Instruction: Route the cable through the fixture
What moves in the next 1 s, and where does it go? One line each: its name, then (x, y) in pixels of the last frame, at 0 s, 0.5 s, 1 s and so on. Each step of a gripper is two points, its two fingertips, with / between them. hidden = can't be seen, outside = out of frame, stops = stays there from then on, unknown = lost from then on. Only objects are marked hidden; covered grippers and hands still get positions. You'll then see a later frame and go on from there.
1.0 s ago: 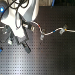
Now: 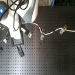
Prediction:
white cable with colored bands: (39, 27) (41, 28) (41, 28)
robot's right gripper: (21, 25)/(21, 24) (23, 28)/(23, 27) (22, 28)/(23, 27)

